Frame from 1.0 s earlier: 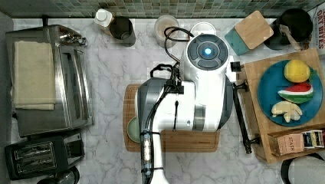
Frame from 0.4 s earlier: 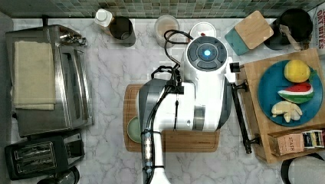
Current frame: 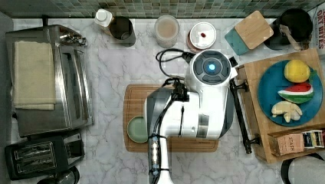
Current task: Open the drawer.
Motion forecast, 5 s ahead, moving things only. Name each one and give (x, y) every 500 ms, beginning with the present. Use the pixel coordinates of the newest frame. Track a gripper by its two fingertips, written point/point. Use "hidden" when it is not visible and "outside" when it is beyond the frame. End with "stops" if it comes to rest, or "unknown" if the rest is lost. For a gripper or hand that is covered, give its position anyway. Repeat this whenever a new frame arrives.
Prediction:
wooden drawer with black handle: (278, 107) (278, 107) (278, 107) (278, 107) (278, 107) (278, 107) (278, 107) (278, 107) (278, 107) (276, 108) (268, 110)
gripper: (209, 93)/(185, 86) (218, 100)/(193, 102) (233, 95)/(208, 98) (241, 98)/(218, 103) (257, 105)/(233, 109) (257, 109)/(234, 109) (247, 112)/(224, 111) (246, 112)/(224, 113) (243, 113)/(222, 113) (242, 113)/(221, 116) (232, 115)/(212, 119)

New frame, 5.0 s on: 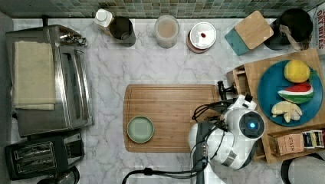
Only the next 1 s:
wooden drawer with black handle: (268, 110) (247, 114) (233, 118)
gripper: (232, 115)/(212, 119) (210, 119)/(190, 122) (192, 122)/(172, 123)

